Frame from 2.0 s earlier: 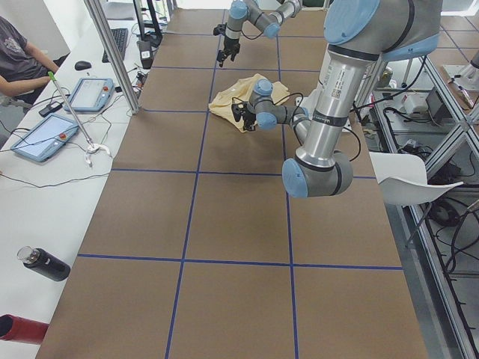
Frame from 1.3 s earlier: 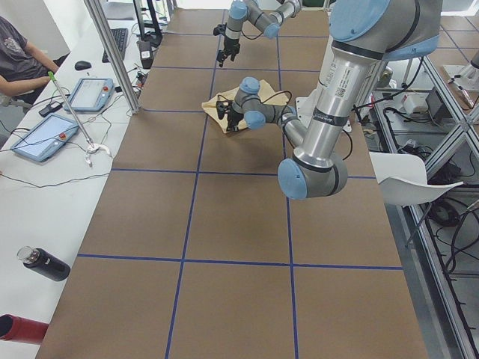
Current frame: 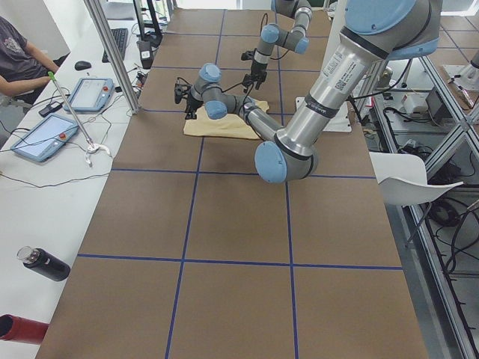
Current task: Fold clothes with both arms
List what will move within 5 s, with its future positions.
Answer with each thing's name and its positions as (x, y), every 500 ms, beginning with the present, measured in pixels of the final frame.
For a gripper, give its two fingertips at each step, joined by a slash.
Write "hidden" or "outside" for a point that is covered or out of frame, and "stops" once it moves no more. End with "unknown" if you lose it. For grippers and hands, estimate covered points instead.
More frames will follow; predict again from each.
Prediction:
robot's left gripper: (187, 119)/(187, 113) (189, 118)/(188, 112) (189, 117)/(188, 111) (189, 117)/(188, 110) (189, 116)/(188, 110) (195, 116)/(195, 109) (235, 121)/(233, 115) (258, 129)/(255, 123) (265, 132)/(262, 126) (269, 133)/(265, 128) (270, 134)/(267, 130)
robot's right gripper: (247, 95)/(258, 92) (255, 102)/(267, 99) (256, 105)/(266, 102) (257, 106)/(264, 104) (260, 105)/(260, 105) (260, 101)/(260, 101) (265, 99)/(266, 99) stops

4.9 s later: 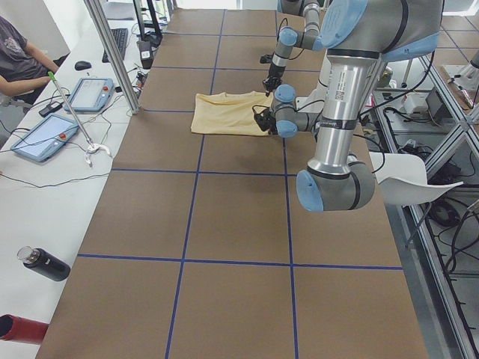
pale yellow shirt: (232, 114) (232, 114) (235, 113) (237, 113) (230, 115) (223, 117) (221, 116) stops
robot's left gripper: (270, 134)/(267, 129) (269, 132)/(269, 132) (273, 128)/(273, 128) (280, 113)/(280, 113) (241, 114)/(241, 114) (208, 123)/(208, 123) (189, 137)/(187, 131) (178, 138)/(177, 130) (165, 151)/(168, 142) (145, 187)/(151, 178) (133, 223)/(143, 212)
robot's right gripper: (267, 97)/(268, 97) (267, 97)/(268, 97) (268, 95)/(268, 95) (268, 83)/(268, 83) (241, 80)/(241, 80) (217, 89)/(217, 89) (193, 93)/(199, 92) (177, 75)/(189, 72) (181, 50)/(188, 44) (193, 19)/(195, 13) (208, 4)/outside

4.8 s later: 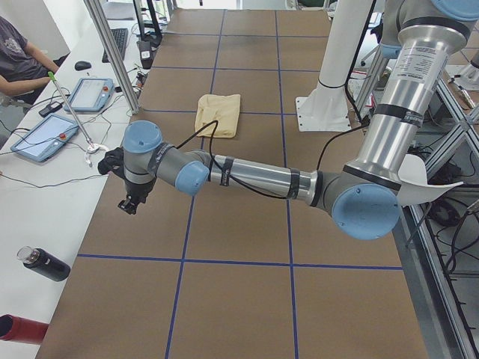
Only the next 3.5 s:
robot's left gripper: (134, 209)/(143, 199) (140, 234)/(153, 214) (163, 236)/(178, 211) (167, 229)/(182, 205) (178, 229)/(192, 204) (183, 237)/(196, 212) (182, 257)/(193, 230) (189, 267)/(199, 240)
robot's right gripper: (201, 8)/(202, 2) (216, 3)/outside (223, 5)/outside (224, 6)/(224, 1) (232, 7)/(232, 2) (234, 9)/(234, 2) (235, 11)/(235, 4) (235, 12)/(236, 5)

